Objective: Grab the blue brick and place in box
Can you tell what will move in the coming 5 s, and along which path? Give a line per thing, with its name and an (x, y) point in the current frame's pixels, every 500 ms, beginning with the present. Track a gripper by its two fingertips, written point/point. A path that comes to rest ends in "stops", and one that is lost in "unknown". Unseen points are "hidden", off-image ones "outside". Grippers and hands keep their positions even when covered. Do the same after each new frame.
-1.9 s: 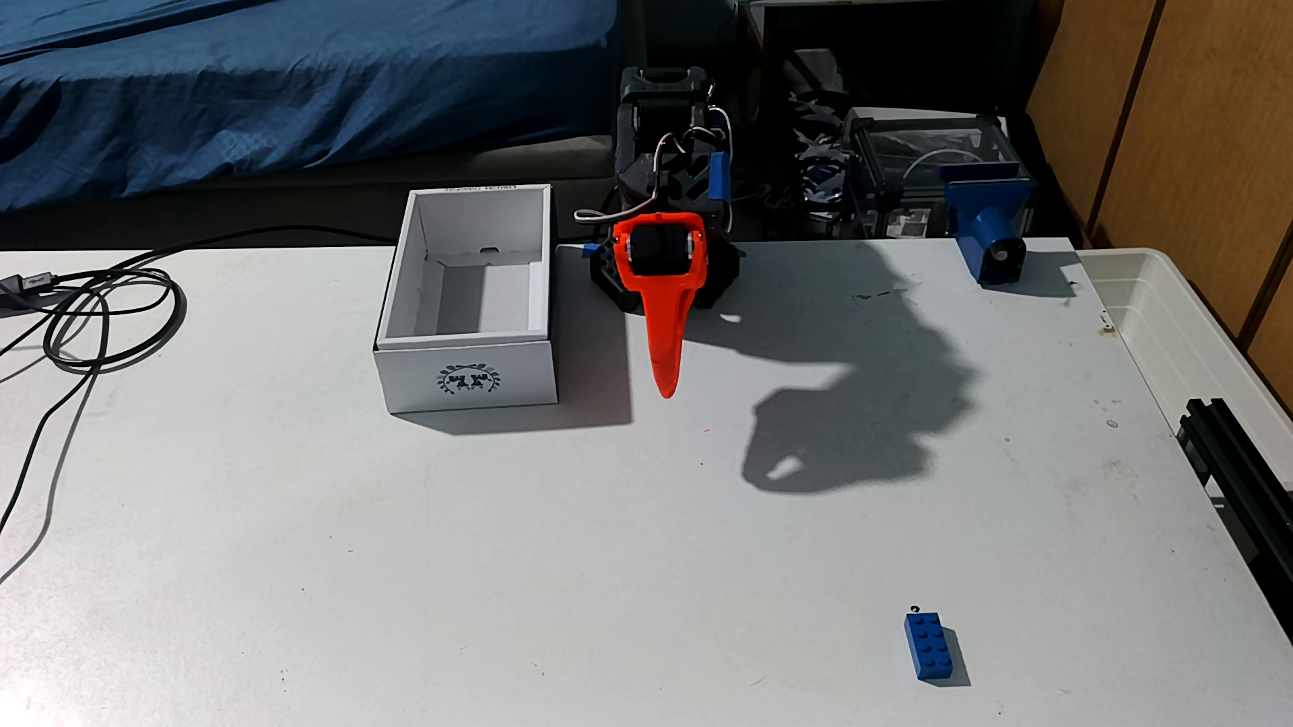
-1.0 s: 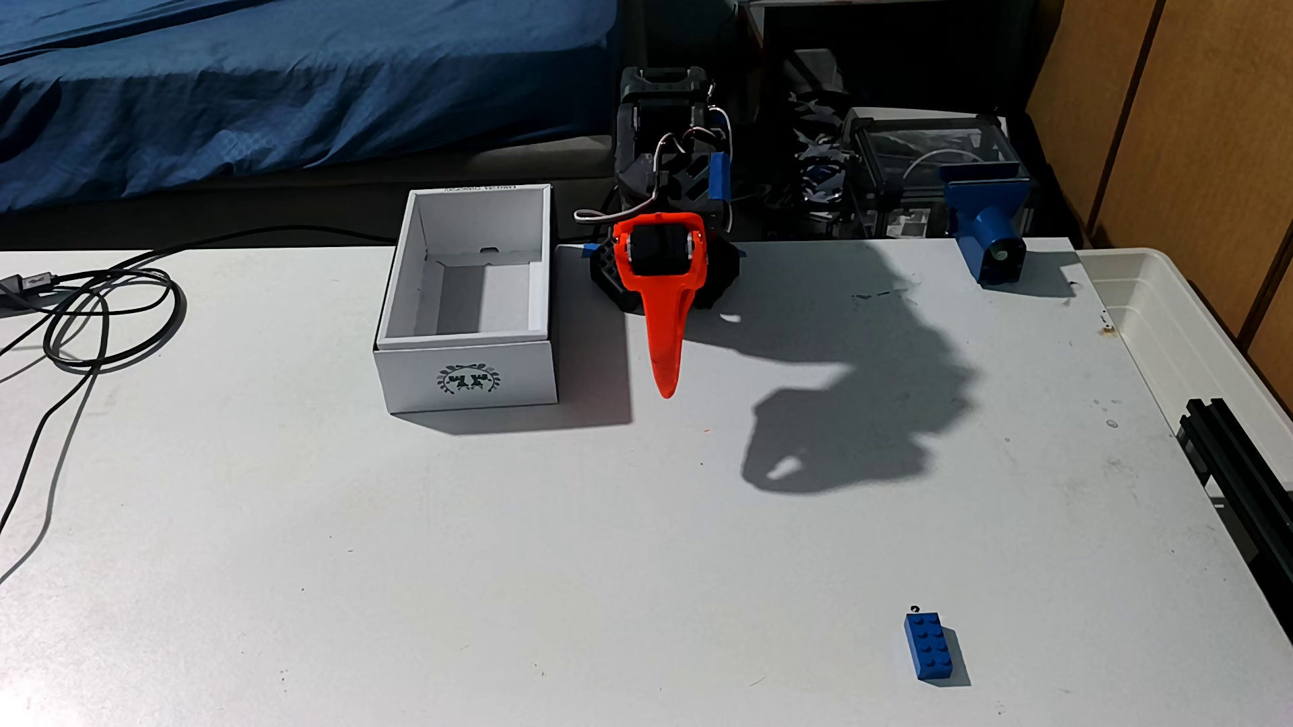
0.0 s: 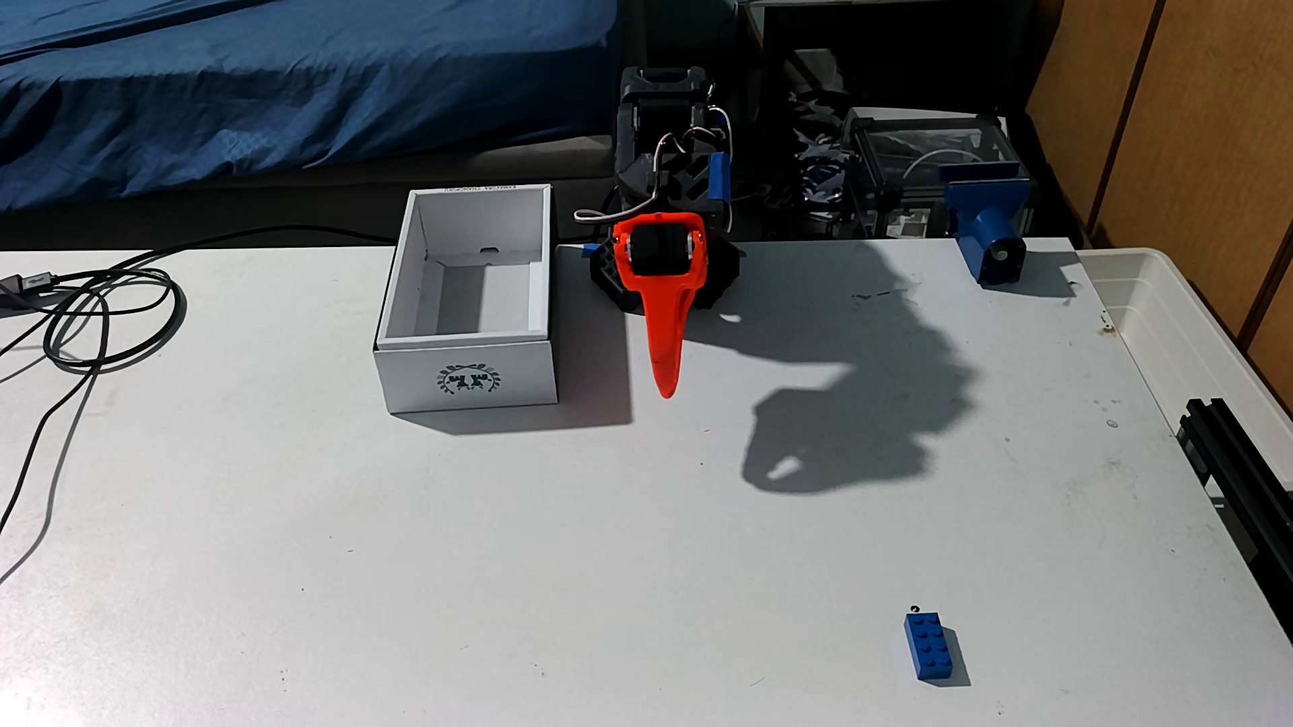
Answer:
gripper: (666, 397)/(666, 397) (675, 389)/(675, 389) (671, 355)/(671, 354) (669, 295)/(669, 295) (595, 280)/(595, 280) (473, 318)/(473, 318) (452, 390)/(452, 390) (585, 415)/(584, 415) (729, 404)/(729, 404) (805, 406)/(805, 406) (806, 399)/(806, 399)

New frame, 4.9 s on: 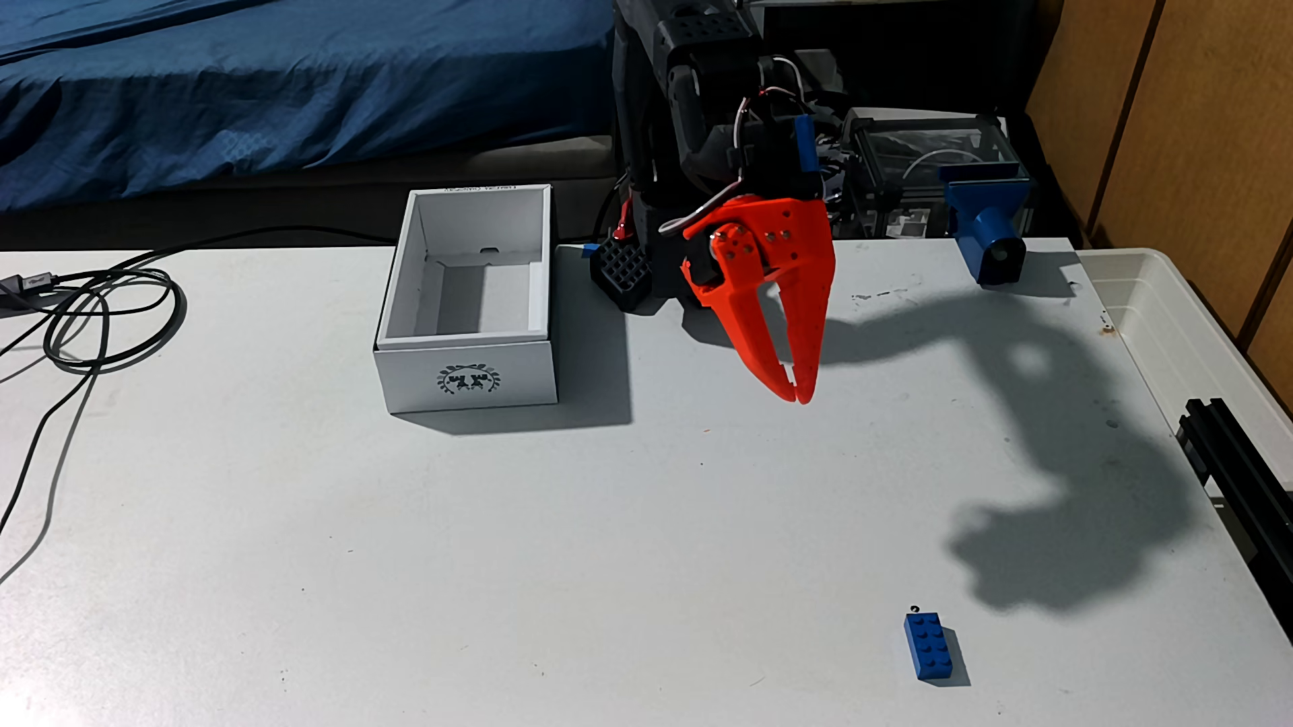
gripper: (802, 405)/(802, 405) (830, 399)/(813, 403) (829, 510)/(805, 515) (878, 504)/(813, 522) (915, 508)/(841, 533) (919, 553)/(835, 580) (946, 574)/(862, 604) (944, 595)/(850, 622) (957, 614)/(857, 638) (959, 629)/(856, 648) (962, 647)/(859, 665)

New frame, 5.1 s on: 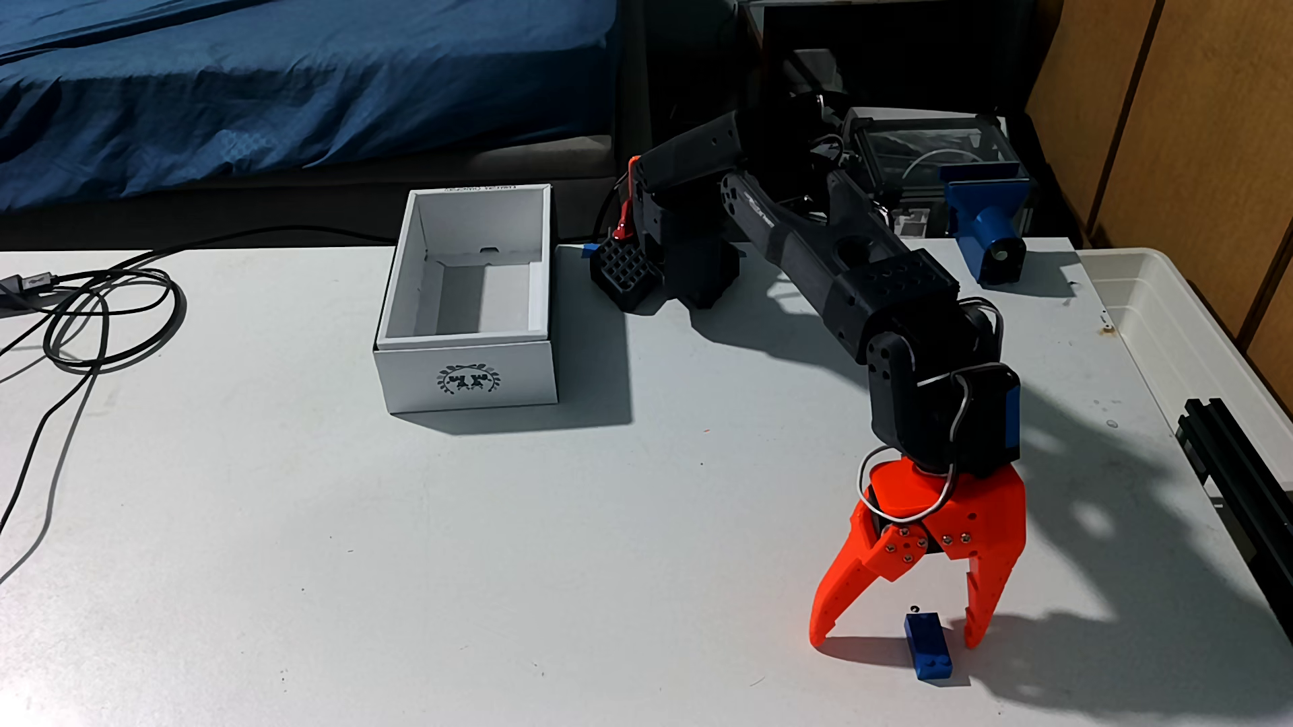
blue brick: (927, 644) (927, 644) (929, 646) (931, 646) (941, 642) (923, 610) (733, 445) (560, 294) (518, 251) (478, 253) (465, 295)
gripper: (963, 649)/(860, 667) (962, 658)/(893, 670) (962, 658)/(928, 664) (961, 656)/(929, 664) (956, 653)/(942, 657) (936, 621)/(922, 624) (780, 432)/(764, 433) (564, 301)/(549, 300) (533, 251)/(520, 251) (483, 267)/(470, 266) (462, 265)/(439, 262)

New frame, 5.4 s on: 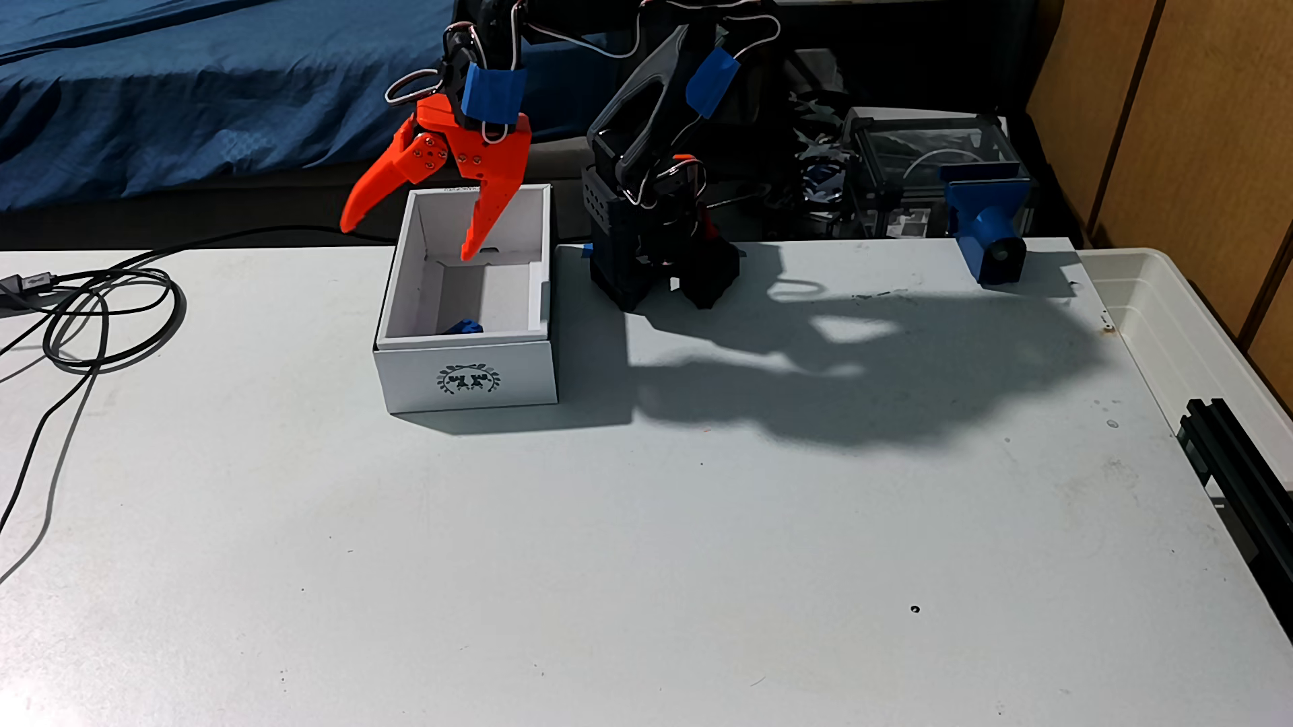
gripper: (457, 261)/(376, 250) (395, 271)/(304, 232) (450, 327)/(393, 289) (552, 364)/(543, 356) (657, 310)/(655, 292) (676, 345)/(676, 329) (683, 360)/(683, 351) (718, 366)/(718, 366) (716, 379)/(716, 379) (711, 390)/(711, 390) (711, 391)/(711, 391)

